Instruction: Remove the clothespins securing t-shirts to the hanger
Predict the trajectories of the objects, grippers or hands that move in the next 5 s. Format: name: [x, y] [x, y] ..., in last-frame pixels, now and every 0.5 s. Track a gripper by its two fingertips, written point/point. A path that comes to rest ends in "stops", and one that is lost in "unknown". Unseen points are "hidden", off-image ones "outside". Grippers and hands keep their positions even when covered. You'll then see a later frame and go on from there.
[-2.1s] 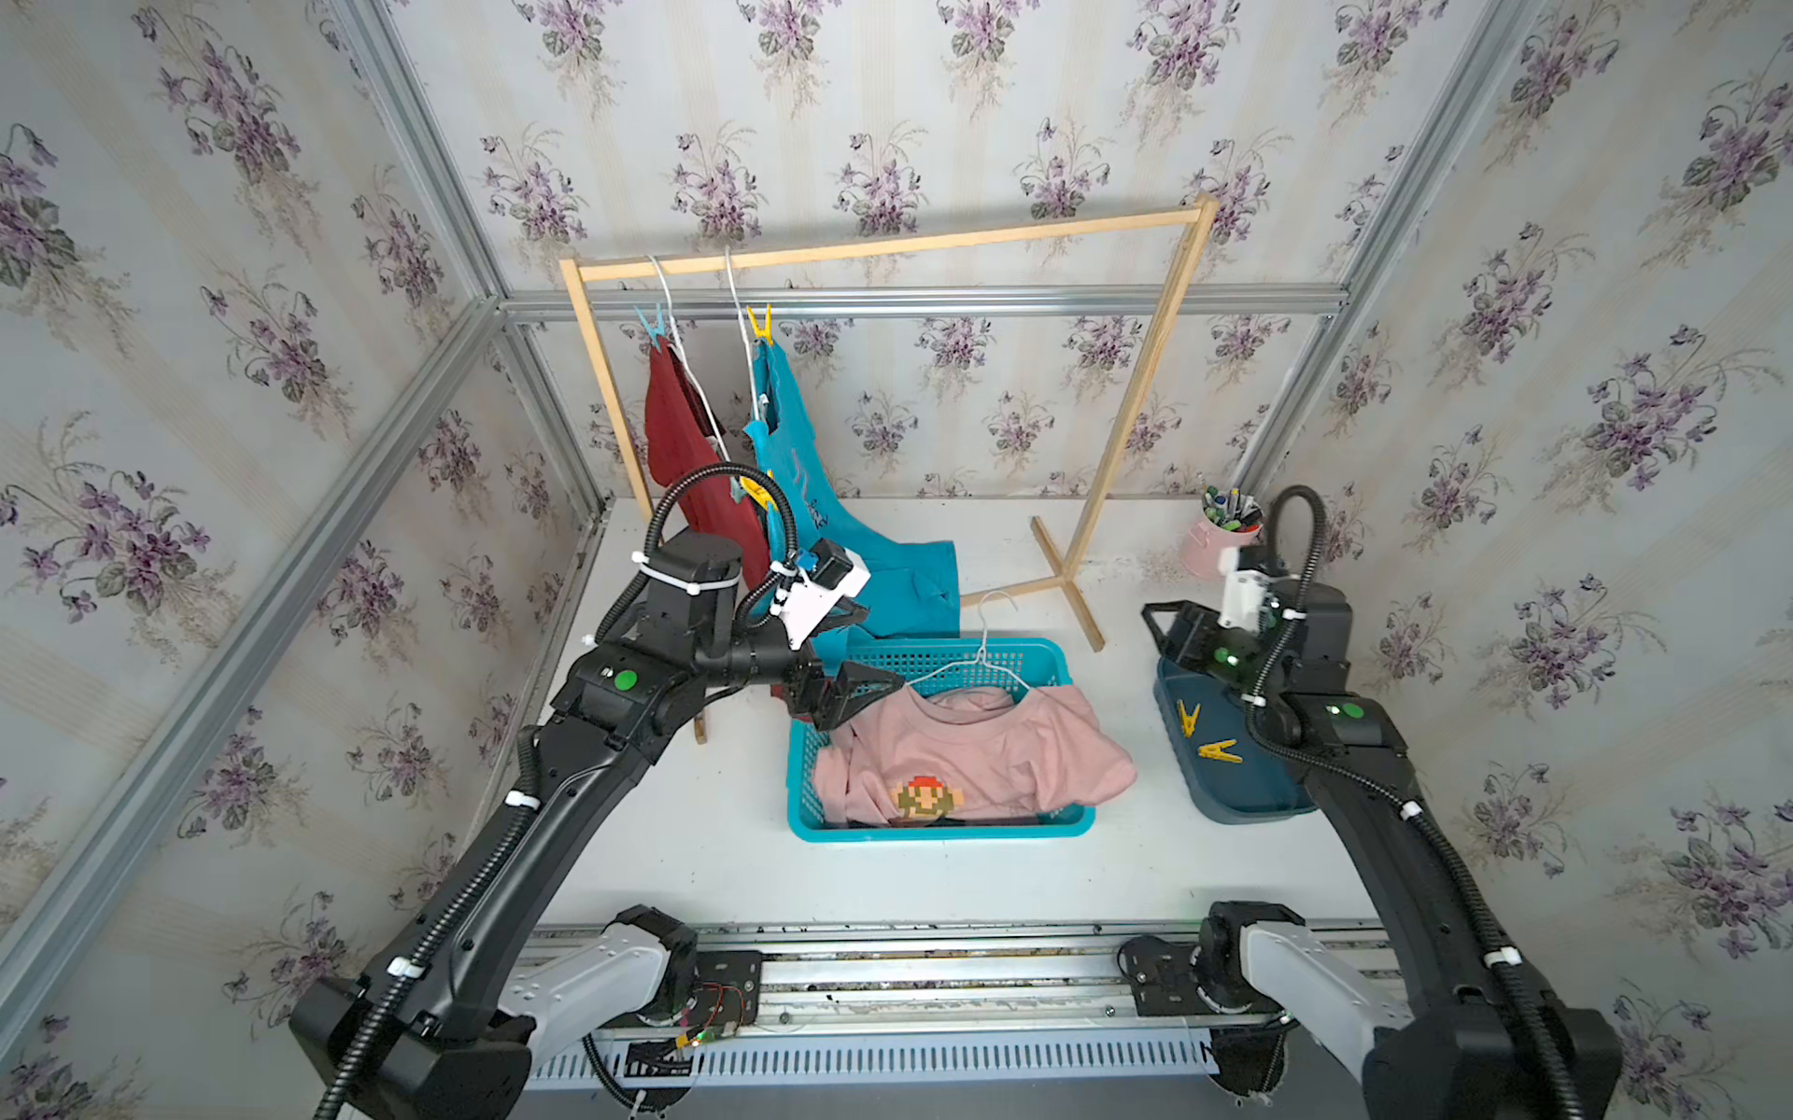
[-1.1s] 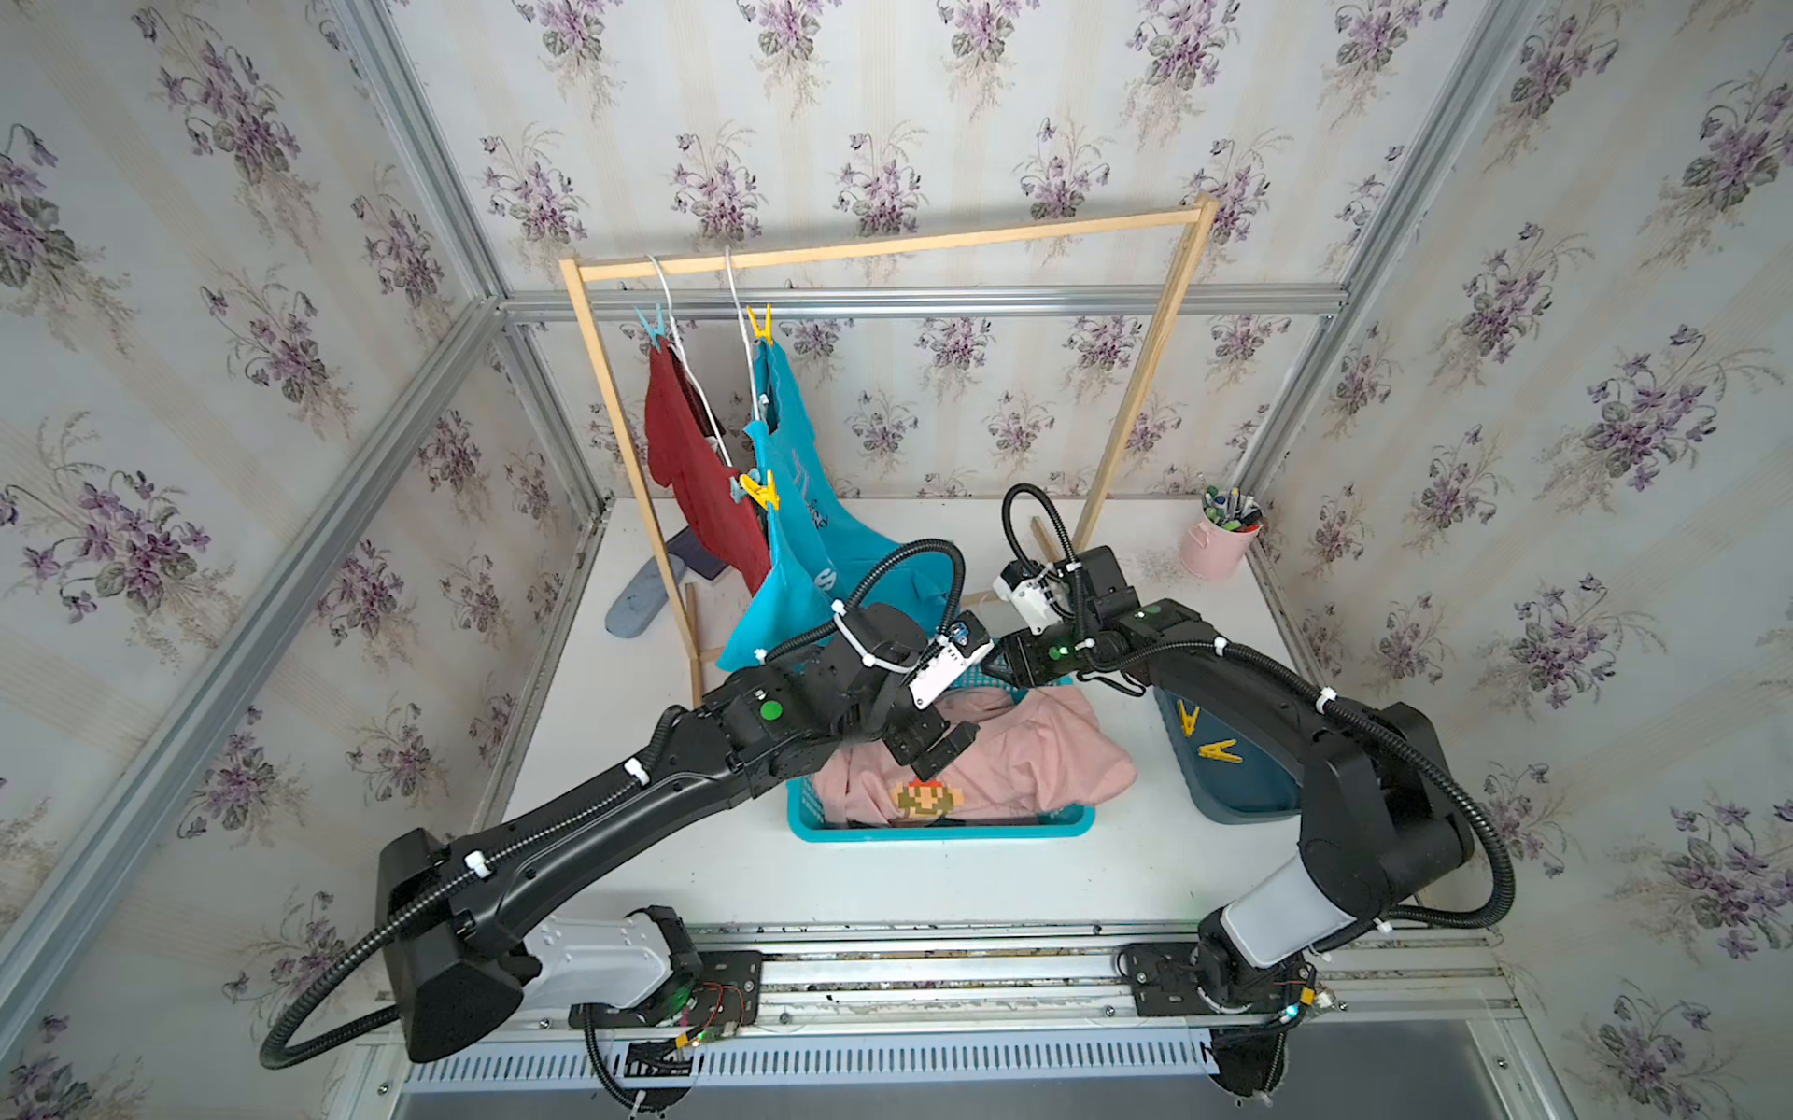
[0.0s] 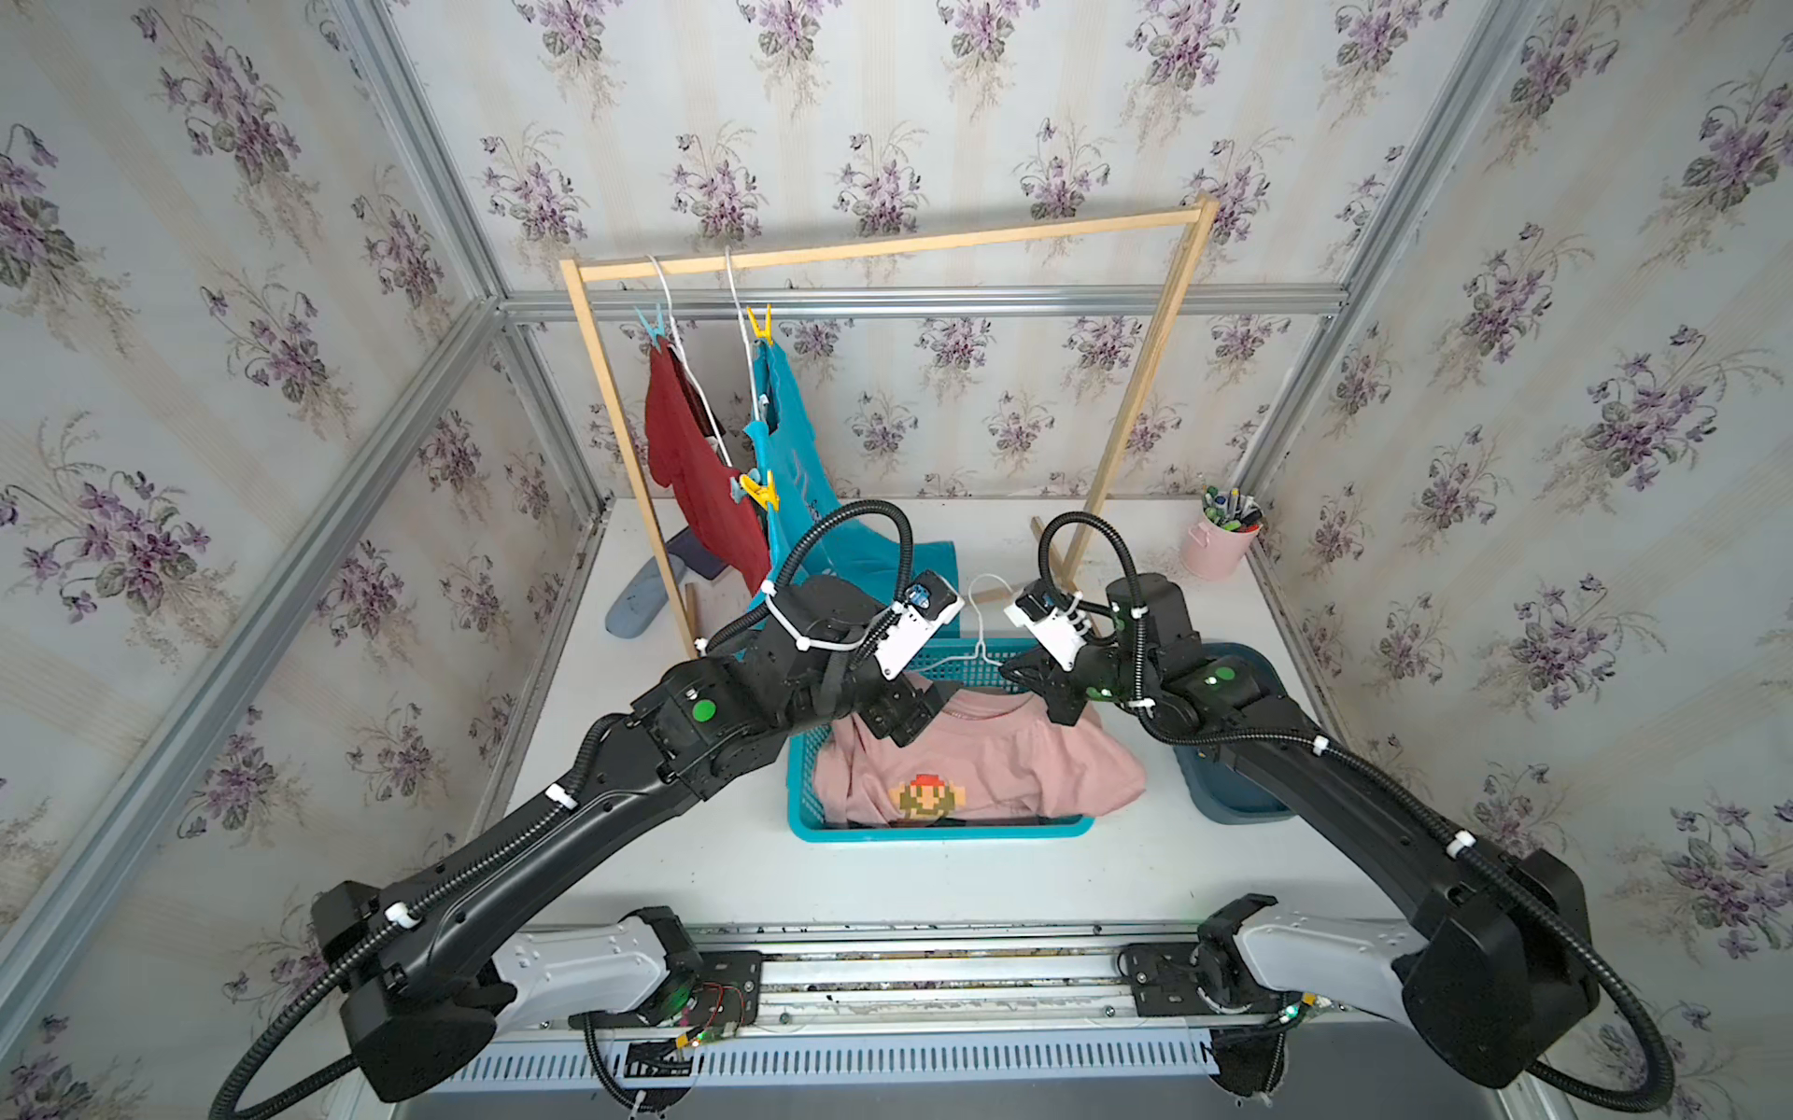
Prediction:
pink t-shirt: [969, 756] [972, 747] [969, 745] [948, 748] [919, 753] stops
white wire hanger: [978, 658] [992, 656] [989, 656] [960, 664] [917, 678] [896, 683] stops
robot's left gripper: [918, 615]/[968, 674] [956, 609]/[989, 671] [1011, 627]/[1023, 661] [1016, 642]/[1017, 644] [953, 651]/[955, 653] [931, 663]/[932, 665] [914, 664]/[915, 665] [886, 661]/[887, 663] [862, 670]/[863, 672] [855, 670]/[857, 672] [900, 667]/[902, 669]
robot's right gripper: [1003, 669]/[1005, 667] [1024, 667]/[1025, 664] [1022, 670]/[1023, 667] [1033, 688]/[1055, 638] [1024, 673]/[1048, 621] [1036, 666]/[1041, 657] [1026, 684]/[1039, 656] [1026, 678]/[1028, 674] [1018, 659]/[1020, 655] [1032, 671]/[1039, 654] [1040, 664]/[1056, 634]

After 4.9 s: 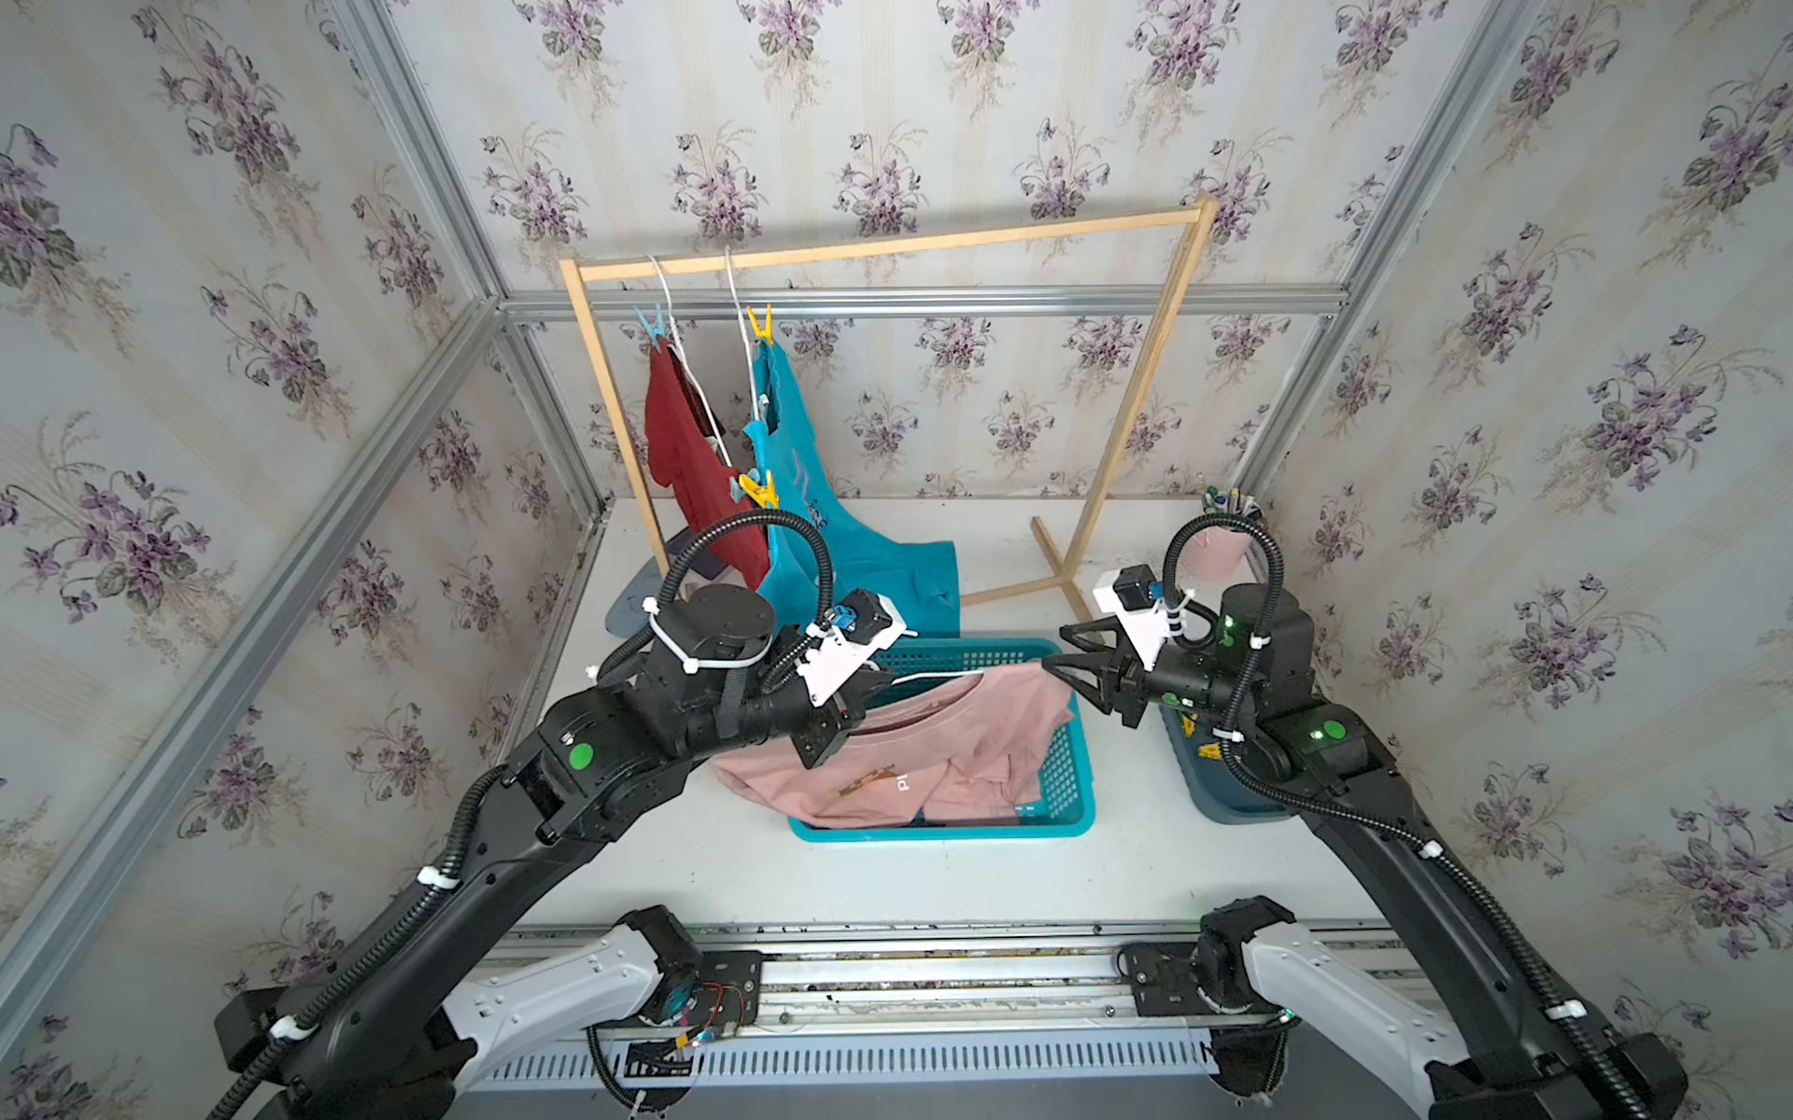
white wire hanger: [885, 683] [877, 679] [879, 664] [877, 666] [877, 669] [867, 664] [854, 661] [866, 655] [880, 666] [896, 655] [951, 602]
robot's left gripper: [901, 667]/[902, 669] [886, 661]/[887, 663] [859, 663]/[860, 665] [845, 660]/[846, 662] [852, 661]/[853, 663] [842, 659]/[843, 661] [824, 654]/[825, 656] [840, 650]/[841, 651] [859, 661]/[860, 663] [853, 648]/[854, 650] [907, 590]/[908, 592]
robot's right gripper: [1044, 660]/[1060, 634] [1028, 676]/[1029, 673] [1042, 649]/[1043, 646] [1053, 655]/[1054, 654] [1018, 674]/[1037, 638] [1016, 646]/[1017, 644] [1023, 654]/[1024, 652] [1029, 677]/[1042, 657] [1000, 670]/[1024, 616] [1034, 654]/[1036, 651] [1012, 661]/[1014, 658]

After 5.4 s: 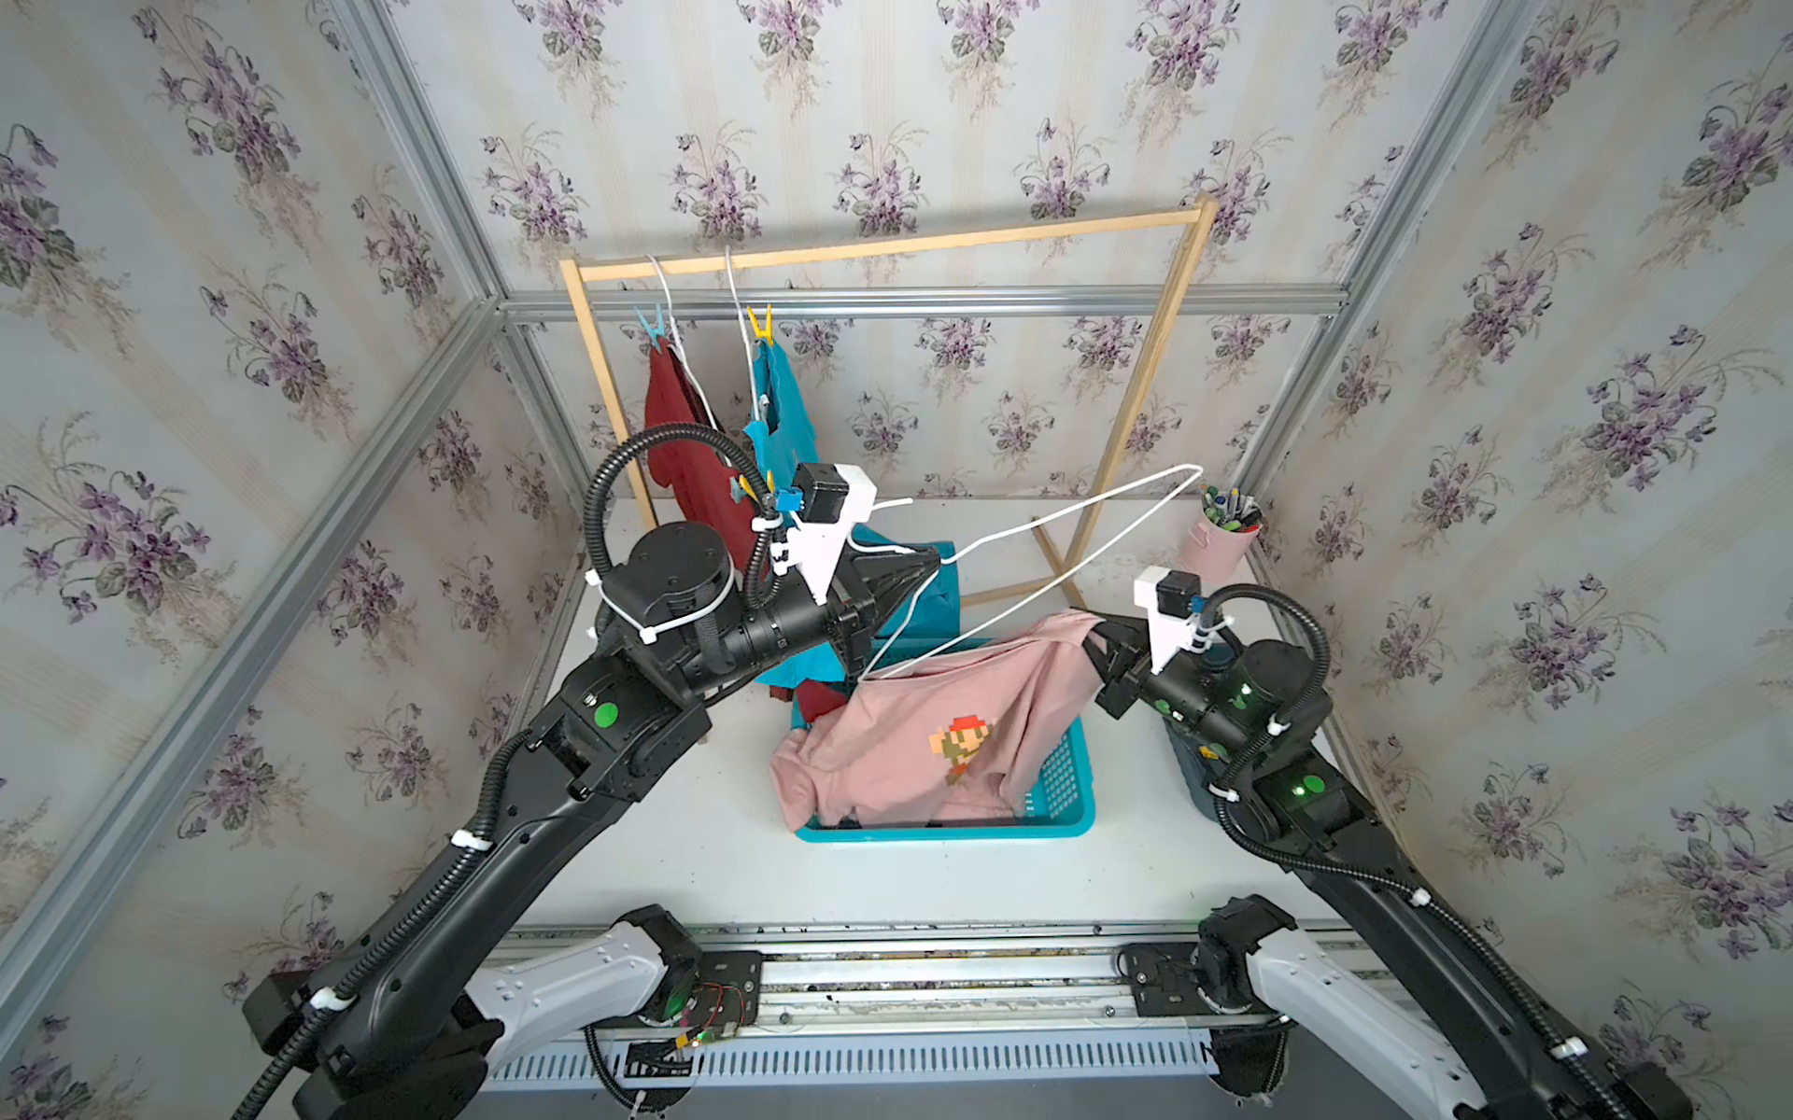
white wire hanger: [995, 560] [983, 546] [958, 529] [950, 524] [953, 555] [955, 587] [958, 619] [955, 631] [952, 644] [955, 629] [949, 650]
robot's left gripper: [938, 548]/[939, 549] [925, 535]/[926, 537] [901, 525]/[903, 526] [897, 518]/[899, 519] [894, 514]/[896, 515] [945, 505]/[946, 506] [964, 559]/[966, 559] [982, 595]/[983, 595] [922, 576]/[959, 613] [920, 614]/[942, 646] [931, 629]/[933, 632]
robot's right gripper: [1068, 612]/[1070, 611] [1074, 590]/[1076, 589] [952, 693]/[955, 689] [964, 693]/[1019, 662] [1016, 726]/[1080, 689] [1049, 634]/[1075, 615] [1013, 604]/[1045, 562] [1001, 598]/[1003, 592] stops

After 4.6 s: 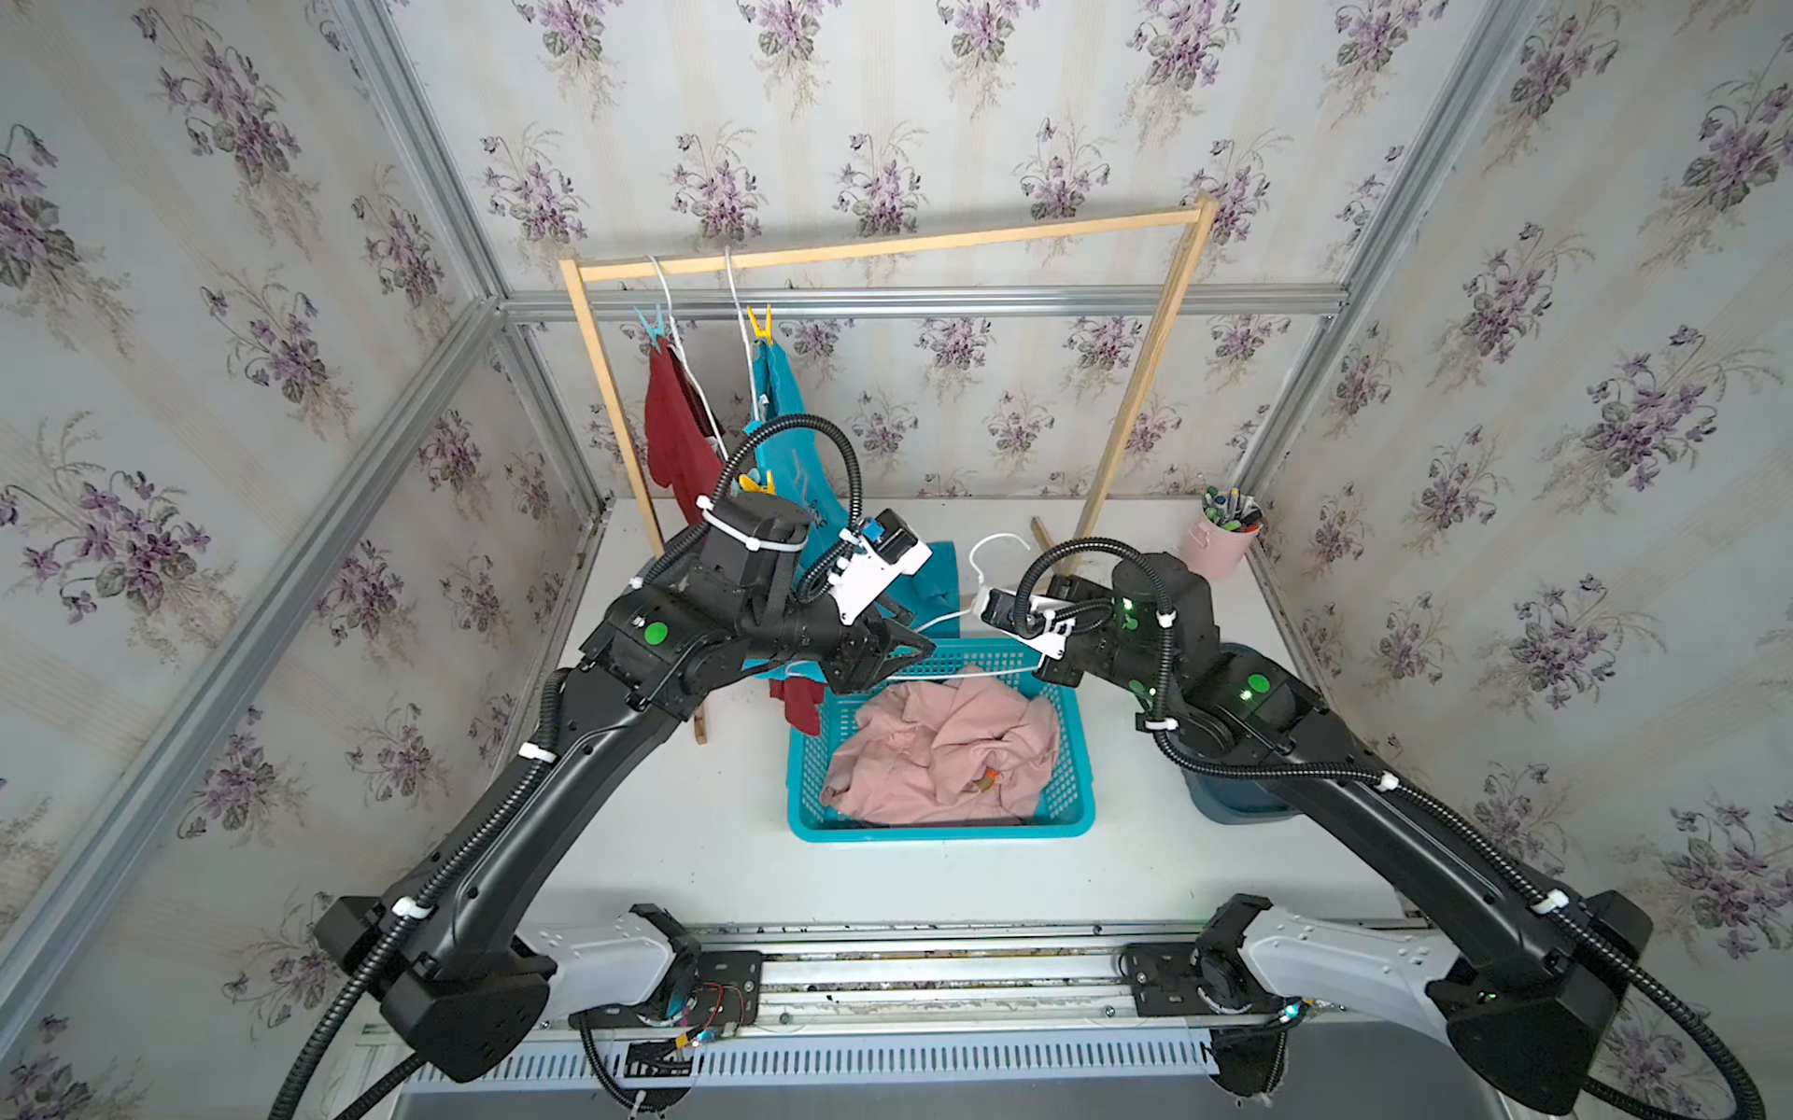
white wire hanger: [955, 630] [947, 655] [949, 648] [932, 574] [919, 457] [921, 387] [912, 392] [900, 399] [910, 411] stops
robot's left gripper: [920, 610]/[939, 639] [933, 633]/[933, 634] [936, 636]/[937, 638] [929, 568]/[930, 569] [918, 432]/[919, 432] [921, 373]/[922, 373] [915, 380]/[920, 380] [882, 374]/[932, 380] [777, 413]/[836, 426] [709, 406]/[743, 407] [747, 382]/[771, 380]
robot's right gripper: [1001, 605]/[1002, 600] [998, 609]/[1000, 604] [1000, 606]/[1002, 602] [1000, 619]/[1049, 556] [1008, 627]/[1061, 577] [1005, 641]/[1057, 593] [1005, 638]/[1057, 591] [1007, 605]/[1061, 561] [944, 596]/[984, 558] [903, 608]/[943, 571] [922, 616]/[967, 581]

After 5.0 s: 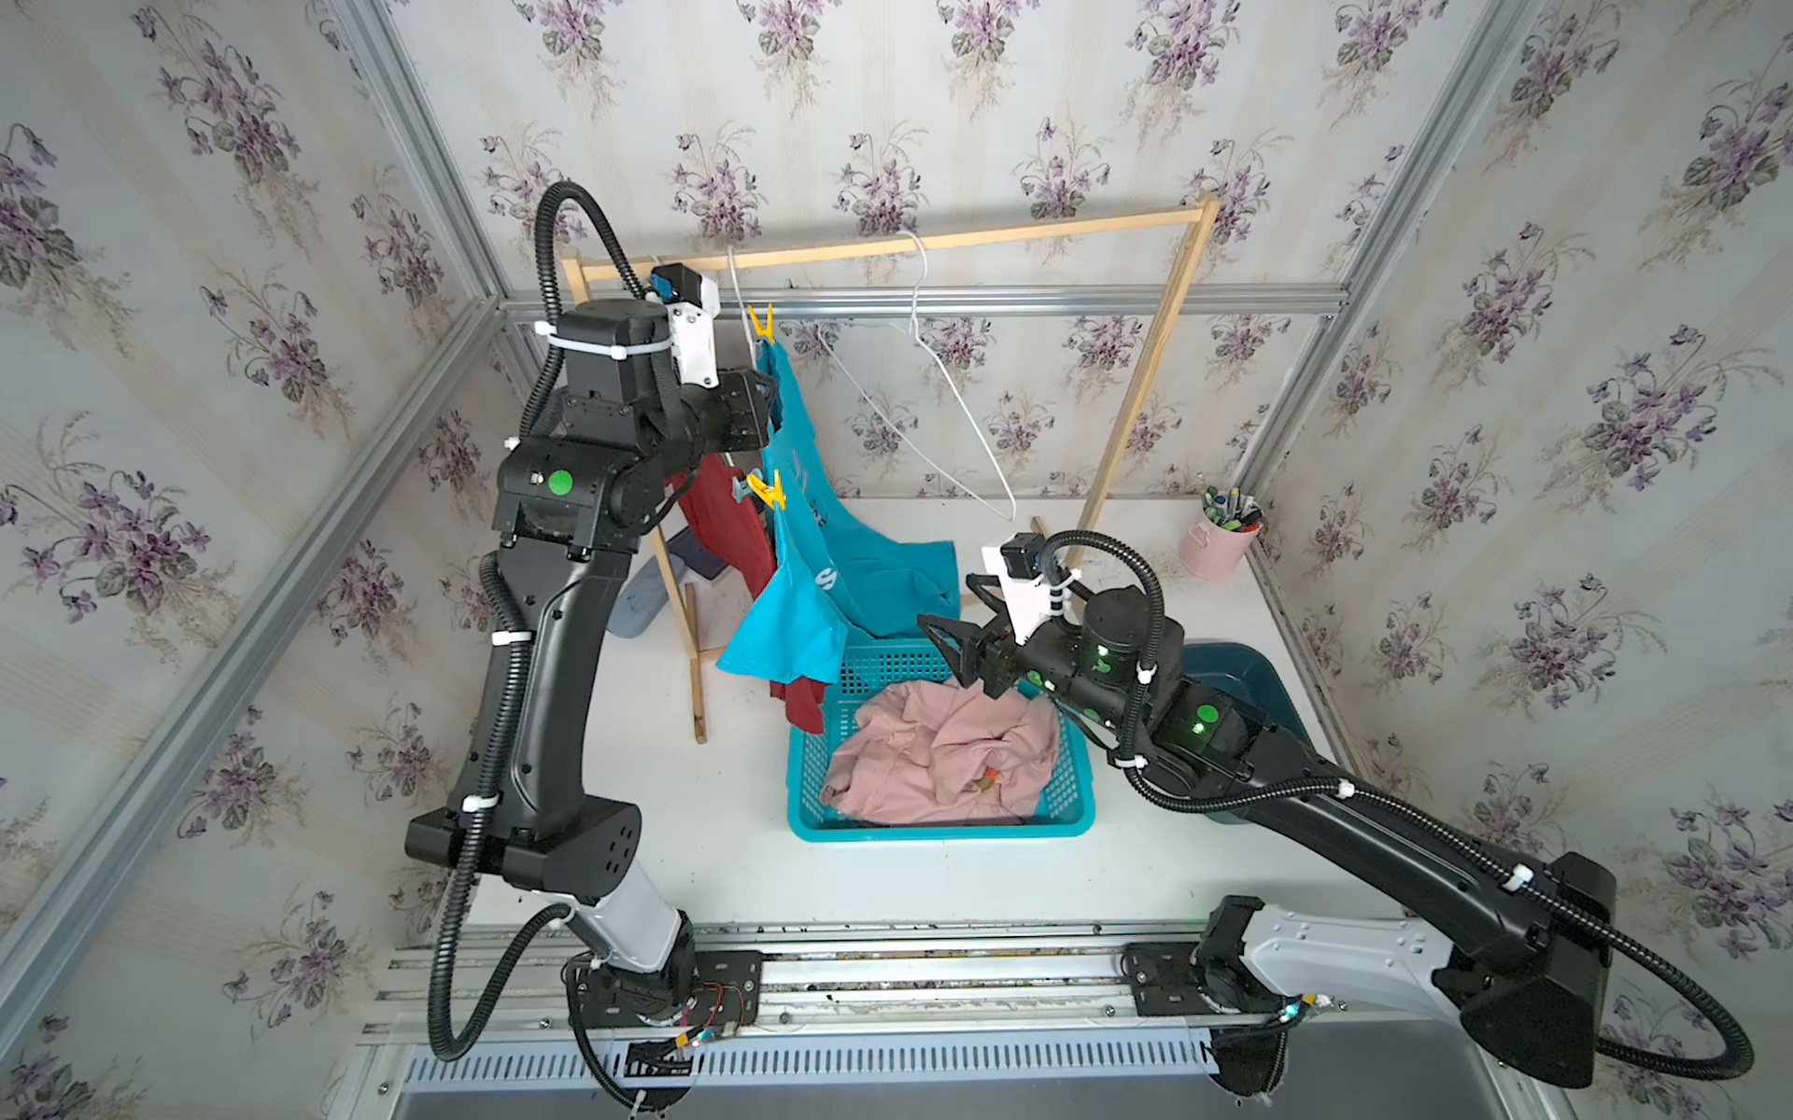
turquoise t-shirt: [832, 546] [821, 546] [807, 524] [796, 528] [787, 543] [773, 557] [744, 544] [786, 525] [861, 583] [888, 628] [892, 635]
white wire hanger: [759, 392] [754, 386] [745, 370] [736, 384] [722, 416] [690, 455] [621, 465] [620, 454] [752, 475] [840, 501] [867, 515]
yellow clothespin: [765, 328] [779, 322] [793, 288] [799, 286] [796, 296] [776, 309] [736, 245] [802, 187] [943, 292] [1012, 393] [1035, 436]
yellow clothespin: [765, 490] [734, 493] [709, 498] [695, 531] [671, 590] [634, 665] [570, 718] [555, 729] [630, 685] [689, 643] [716, 618]
robot's left gripper: [749, 381]/[770, 379] [757, 388]/[760, 388] [744, 373]/[745, 373] [739, 390]/[740, 390] [738, 451]/[739, 451] [710, 489]/[711, 489] [635, 504]/[636, 504] [623, 533]/[624, 534] [748, 522]/[749, 523] [811, 461]/[812, 462] [848, 516]/[849, 516]
robot's right gripper: [922, 617]/[966, 582] [932, 613]/[978, 579] [935, 639]/[971, 588] [937, 691]/[958, 622] [939, 666]/[969, 605] [956, 653]/[992, 596] [986, 641]/[1026, 585] [996, 642]/[1039, 588] [1017, 653]/[1061, 601] [1018, 657]/[1065, 607] [1049, 593]/[1102, 557]

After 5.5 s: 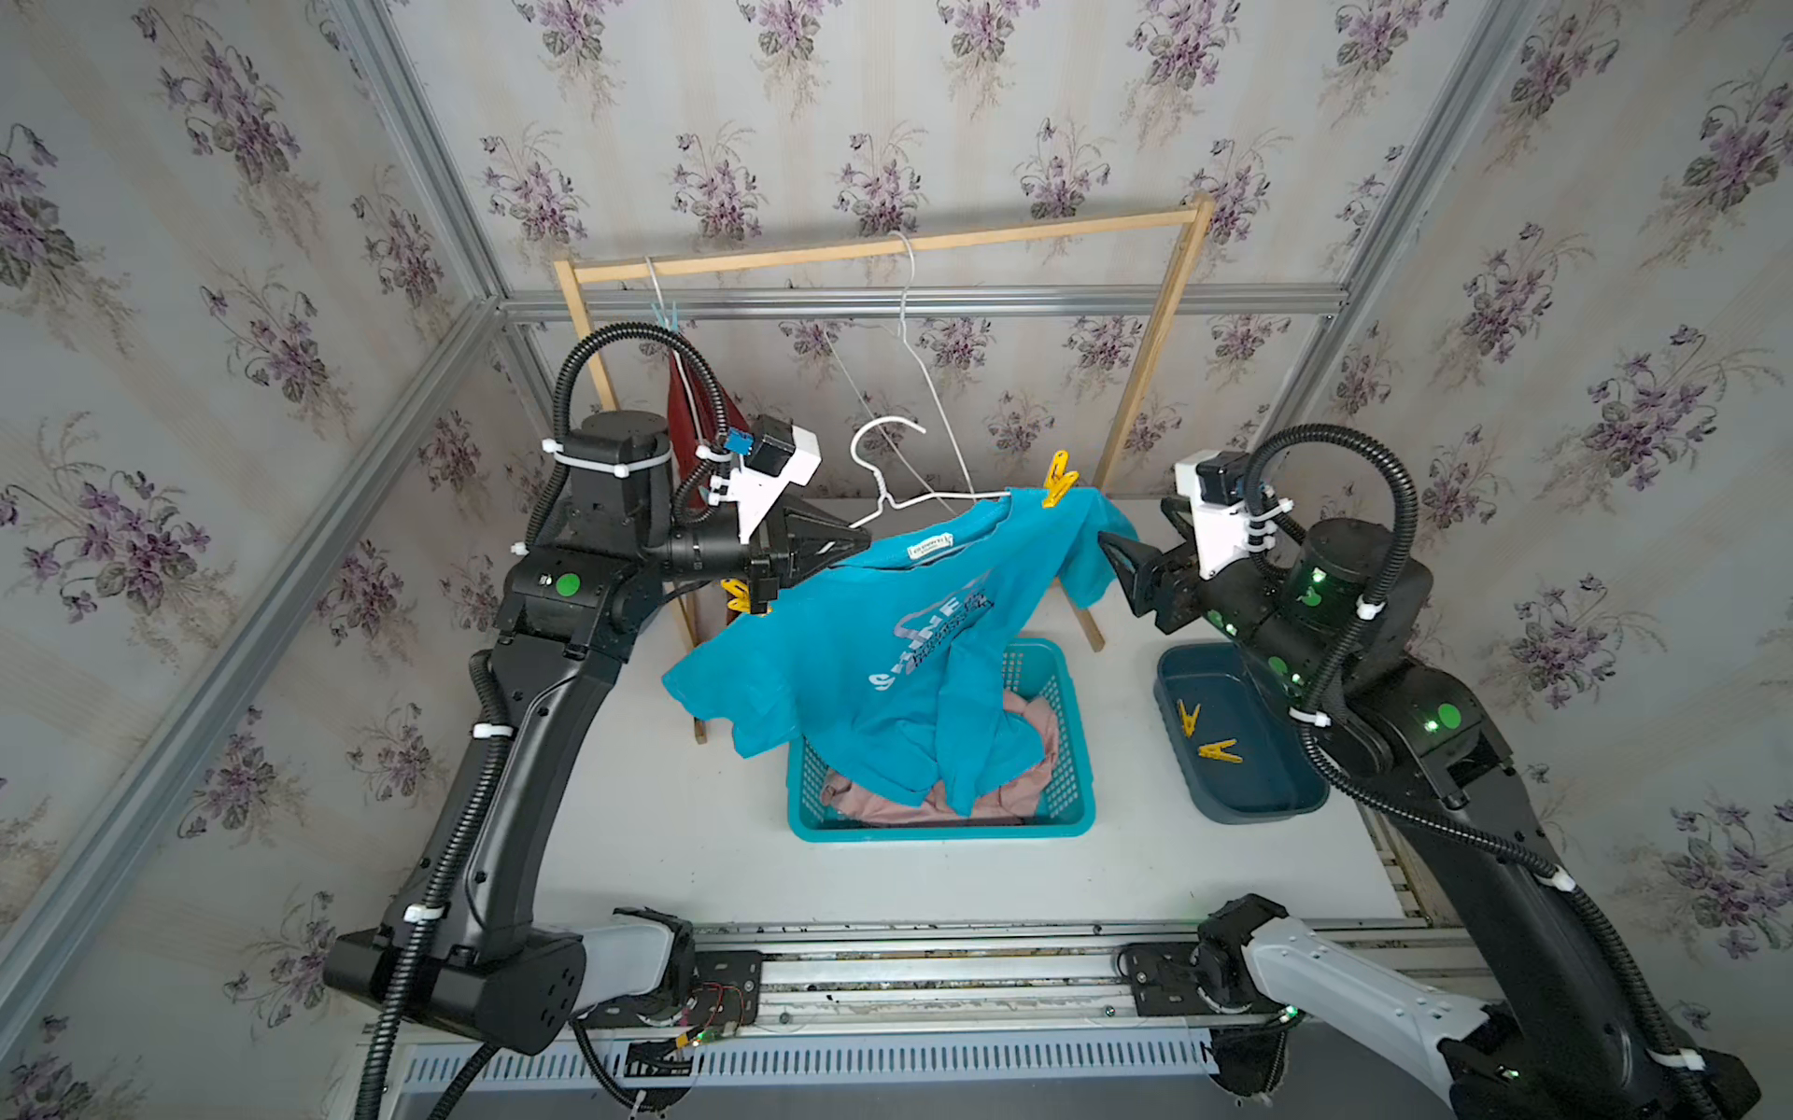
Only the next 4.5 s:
turquoise t-shirt: [896, 641] [909, 669] [917, 685] stops
white wire hanger: [894, 529] [902, 567] [910, 591] stops
yellow clothespin: [1059, 479] [1067, 533] [1075, 568] [1080, 579] [1083, 588] [1084, 594] [1084, 587] [1084, 580] [1085, 587] [1087, 599]
yellow clothespin: [742, 594] [752, 628] [763, 645] stops
robot's left gripper: [871, 537]/[872, 539] [875, 580]/[875, 581] [886, 603]/[886, 604] stops
robot's right gripper: [1102, 534]/[1160, 505] [1096, 509]/[1144, 458] [1081, 582]/[1090, 527] [1073, 603]/[1084, 554] [1071, 590]/[1073, 566] [1074, 583]/[1074, 577] [1073, 593]/[1076, 568] [1070, 603]/[1075, 565] [1071, 592]/[1070, 578] [1074, 596]/[1074, 586]

